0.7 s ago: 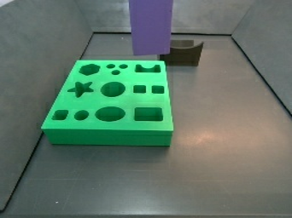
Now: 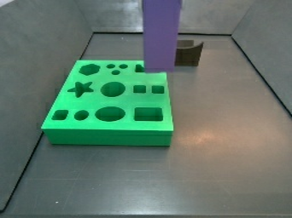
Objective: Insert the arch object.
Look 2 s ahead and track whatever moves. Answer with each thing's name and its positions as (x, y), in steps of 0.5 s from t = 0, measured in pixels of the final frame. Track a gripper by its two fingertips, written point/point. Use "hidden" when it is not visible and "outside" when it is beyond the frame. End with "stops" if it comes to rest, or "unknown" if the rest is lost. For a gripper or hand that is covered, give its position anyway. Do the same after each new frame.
purple arch block: (161, 33) (156, 34) (152, 34) (149, 37) (148, 42)
robot gripper: (142, 10)/(182, 10) (138, 15)/(176, 15) (135, 19)/(170, 20) (133, 27)/(166, 27) (132, 35)/(164, 35)

